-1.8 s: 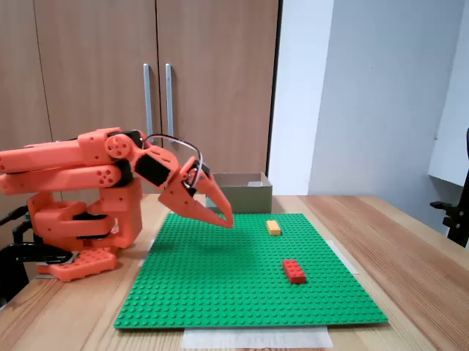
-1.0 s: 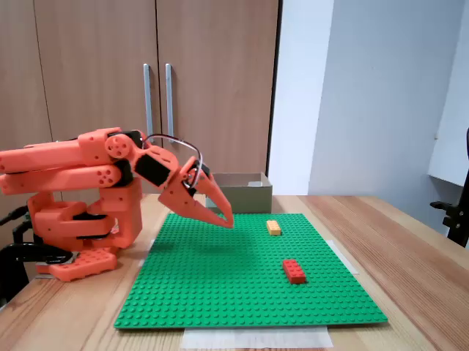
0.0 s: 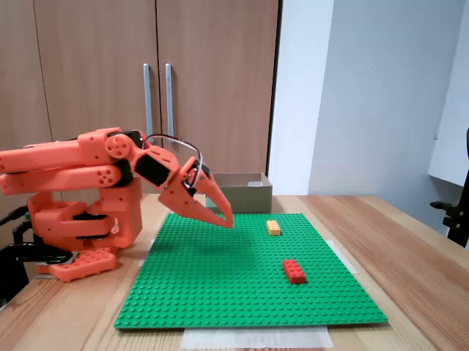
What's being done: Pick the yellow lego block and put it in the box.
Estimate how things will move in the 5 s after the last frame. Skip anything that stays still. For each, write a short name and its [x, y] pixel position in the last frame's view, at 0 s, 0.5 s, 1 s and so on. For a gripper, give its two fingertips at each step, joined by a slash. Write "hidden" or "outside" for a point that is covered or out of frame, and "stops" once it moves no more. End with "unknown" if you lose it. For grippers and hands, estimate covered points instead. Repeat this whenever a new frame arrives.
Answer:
gripper: [225, 241]/[225, 241] [225, 241]/[225, 241] [225, 241]/[225, 241] [225, 241]/[225, 241] [225, 241]/[225, 241] [225, 241]/[225, 241] [225, 241]/[225, 241] [225, 241]/[225, 241] [225, 241]/[225, 241] [225, 242]/[225, 242] [217, 237]/[217, 237]

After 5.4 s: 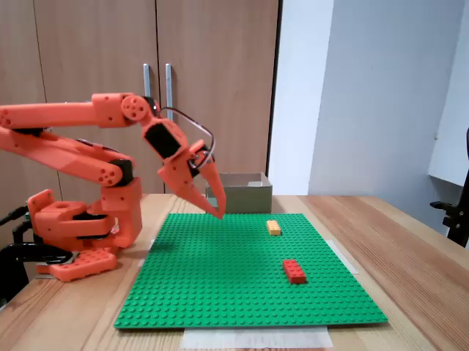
yellow lego block: [273, 227] [273, 227] [273, 227] [273, 227] [273, 227] [273, 227] [273, 227] [273, 227] [274, 228] [269, 206] [260, 170]
gripper: [221, 218]/[221, 218] [231, 204]/[235, 203] [249, 203]/[265, 199] [255, 210]/[274, 208] [262, 222]/[282, 220] [266, 231]/[287, 229] [267, 231]/[286, 230] [267, 231]/[281, 231] [270, 234]/[280, 234] [269, 218]/[277, 216] [267, 176]/[274, 173]

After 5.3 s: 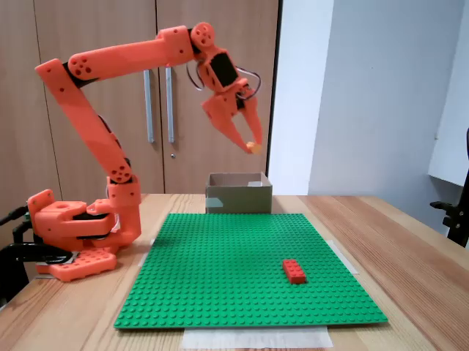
yellow lego block: [254, 148] [244, 141] [234, 137] [237, 172] hidden hidden hidden hidden hidden hidden hidden
gripper: [249, 151]/[256, 147] [228, 131]/[233, 126] [233, 141]/[237, 137] [236, 176]/[240, 173] [235, 198]/[239, 195] [233, 203]/[237, 201] [232, 197]/[244, 188] [243, 153]/[246, 143] [266, 109]/[266, 109] [281, 97]/[281, 97] [267, 157]/[267, 157]

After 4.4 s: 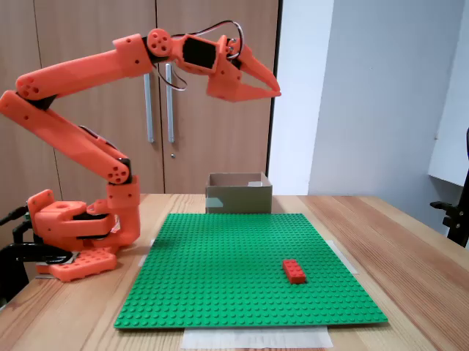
gripper: [282, 92]/[282, 92] [270, 143]/[270, 143] [254, 204]/[254, 204] [234, 235]/[234, 235] [226, 239]/[226, 239] stops

